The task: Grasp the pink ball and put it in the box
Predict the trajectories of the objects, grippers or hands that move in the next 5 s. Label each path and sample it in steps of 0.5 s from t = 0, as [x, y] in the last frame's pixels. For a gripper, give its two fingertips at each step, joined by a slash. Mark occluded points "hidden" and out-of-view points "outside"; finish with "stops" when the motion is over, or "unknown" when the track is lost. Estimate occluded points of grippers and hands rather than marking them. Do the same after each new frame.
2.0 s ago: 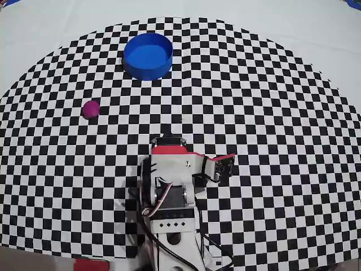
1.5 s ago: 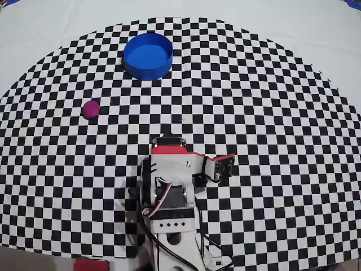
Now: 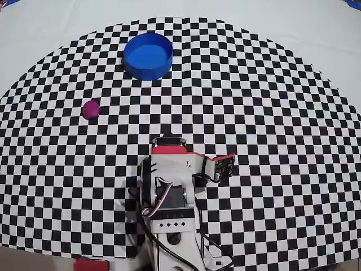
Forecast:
gripper: [172, 120]/[172, 120] [172, 120]/[172, 120] [172, 120]/[172, 120] [172, 120]/[172, 120] [172, 120]/[172, 120] [172, 120]/[172, 120] [171, 99]/[171, 99] [169, 73]/[169, 73] [173, 69]/[173, 69] [174, 66]/[173, 66] [174, 65]/[152, 67]

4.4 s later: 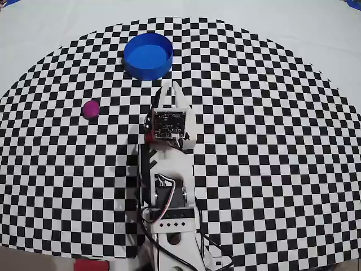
gripper: [174, 67]/[174, 67] [174, 65]/[154, 67] [173, 66]/[149, 68] [158, 68]/[134, 73] [135, 72]/[112, 79] [115, 79]/[93, 89] [106, 83]/[85, 94] [108, 86]/[88, 97] [108, 88]/[88, 99] [108, 85]/[89, 95] [108, 85]/[89, 95]

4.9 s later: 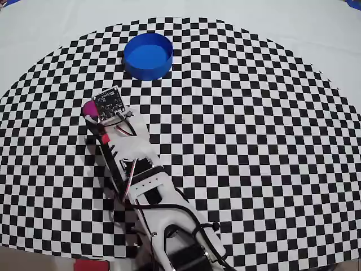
gripper: [108, 85]/[89, 95] [108, 87]/[90, 97] [106, 90]/[88, 100] [103, 84]/[85, 94] [102, 84]/[84, 94] [101, 83]/[83, 93] [100, 81]/[83, 91] [99, 81]/[83, 90] stops

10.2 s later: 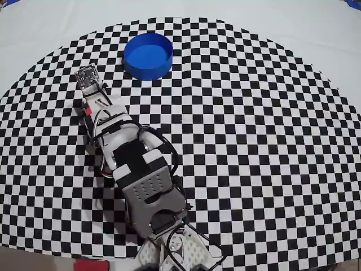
gripper: [98, 84]/[83, 93] [97, 81]/[89, 86] [97, 80]/[89, 85] [93, 66]/[85, 71] [99, 60]/[90, 65] [113, 54]/[103, 59] [125, 50]/[115, 54] [138, 44]/[128, 47] [144, 42]/[134, 45] [153, 42]/[143, 44] [155, 36]/[145, 38]

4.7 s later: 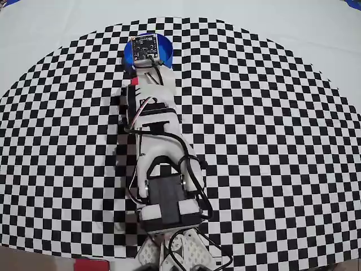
gripper: [155, 41]/[144, 44] [156, 33]/[145, 35] [158, 25]/[147, 27] [159, 20]/[149, 22] [158, 17]/[149, 19] [158, 14]/[149, 16] [158, 12]/[149, 14] [158, 13]/[149, 15] [158, 13]/[149, 15] [158, 13]/[149, 15] [158, 14]/[141, 18]

